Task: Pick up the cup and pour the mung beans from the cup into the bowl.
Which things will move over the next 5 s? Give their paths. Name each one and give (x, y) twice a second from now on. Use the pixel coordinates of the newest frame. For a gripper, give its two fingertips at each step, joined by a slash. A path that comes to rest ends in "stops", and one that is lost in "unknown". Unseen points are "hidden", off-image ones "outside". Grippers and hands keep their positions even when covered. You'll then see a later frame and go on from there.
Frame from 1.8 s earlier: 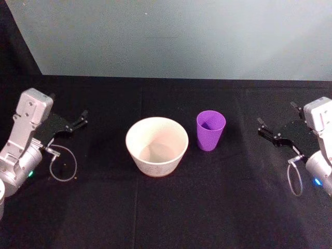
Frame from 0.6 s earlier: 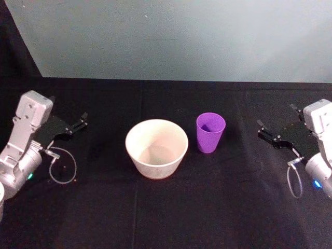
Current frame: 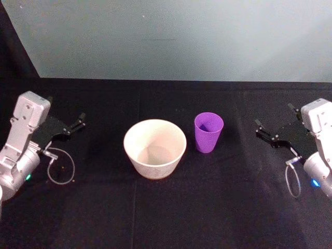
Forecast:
purple cup: (210, 132) (210, 132) (210, 132) (210, 132) (208, 130) (206, 128) (206, 128) (206, 130) (207, 127) (214, 114) (221, 100)
robot's right gripper: (252, 121)/(282, 105) (248, 133)/(276, 116) (226, 156)/(248, 138) (207, 149)/(227, 131) (195, 143)/(216, 124) (190, 138)/(212, 120) (191, 133)/(213, 116) (187, 132)/(209, 115) (187, 132)/(208, 116) (189, 130)/(205, 117) (199, 107)/(217, 94)

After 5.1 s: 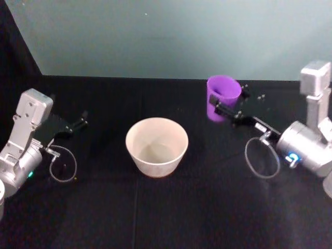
purple cup: (222, 98) (231, 78) (236, 67) (235, 68) stops
robot's right gripper: (203, 99)/(221, 86) (216, 69)/(235, 55) stops

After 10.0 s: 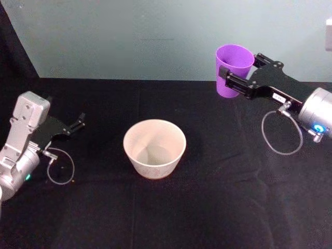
purple cup: (233, 70) (233, 70) (225, 71) (218, 72) (210, 73) (205, 84) (200, 94) (195, 105) (193, 108) (189, 109) (190, 109)
mung beans: hidden hidden hidden hidden hidden hidden hidden (199, 107) (193, 112) (183, 118) (179, 122)
robot's right gripper: (215, 70)/(234, 55) (215, 70)/(234, 55) (215, 70)/(234, 55) (207, 66)/(226, 52) (194, 77)/(211, 61) (188, 94)/(204, 75) (185, 111)/(196, 86) (184, 114)/(189, 90) (180, 119)/(181, 95) (176, 122)/(174, 100) (178, 123)/(172, 104)

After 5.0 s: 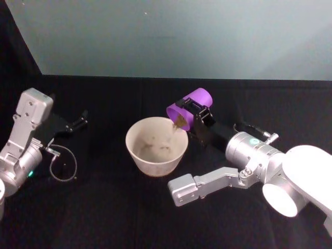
purple cup: (190, 109) (190, 108) (194, 104) (197, 100) (201, 97) (207, 98) (213, 100) (217, 102) (217, 104) stops
mung beans: (179, 122) (160, 147) (158, 150) (156, 152) stops
robot's right gripper: (178, 123)/(172, 104) (180, 122)/(171, 105) (179, 117)/(168, 104) (179, 115)/(168, 102) (195, 104)/(196, 81) (209, 97)/(225, 76) (205, 103)/(222, 85) (202, 108)/(218, 90) (202, 109)/(218, 92) stops

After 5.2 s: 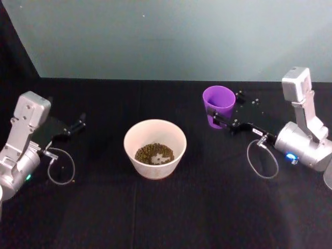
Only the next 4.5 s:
purple cup: (218, 106) (220, 115) (221, 122) (219, 124) (219, 126) (218, 127) stops
robot's right gripper: (204, 108)/(219, 93) (207, 115)/(221, 101) (204, 123)/(219, 109) (203, 126)/(217, 113) (203, 128)/(216, 115) (201, 130)/(220, 113) (200, 127)/(219, 110) (210, 101)/(234, 86) (245, 85)/(276, 77) (248, 91)/(277, 85)

